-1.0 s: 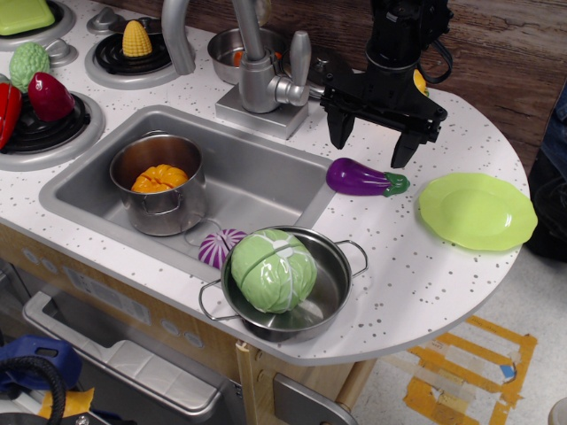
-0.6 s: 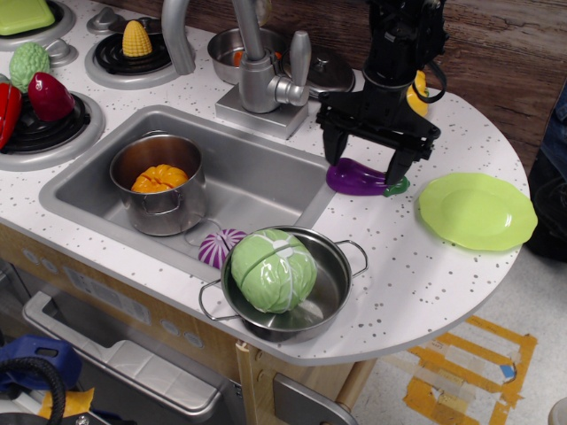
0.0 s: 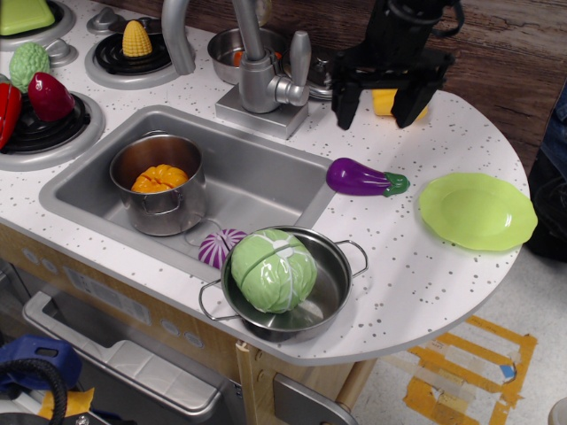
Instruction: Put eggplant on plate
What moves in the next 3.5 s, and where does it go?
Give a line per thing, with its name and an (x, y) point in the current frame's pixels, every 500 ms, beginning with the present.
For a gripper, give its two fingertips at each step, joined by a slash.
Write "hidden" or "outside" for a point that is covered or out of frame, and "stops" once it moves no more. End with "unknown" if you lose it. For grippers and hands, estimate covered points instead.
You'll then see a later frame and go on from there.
purple toy eggplant: (364, 179) (362, 183) (360, 187) (361, 187) (361, 174) (434, 157) (475, 197) (469, 217)
black robot gripper: (344, 128)/(402, 127) (336, 162)/(388, 152) (329, 195)/(373, 178) (328, 195)/(370, 179) (329, 181)/(369, 166) (396, 166)/(436, 149) (434, 207)/(470, 187) (439, 214)/(483, 189)

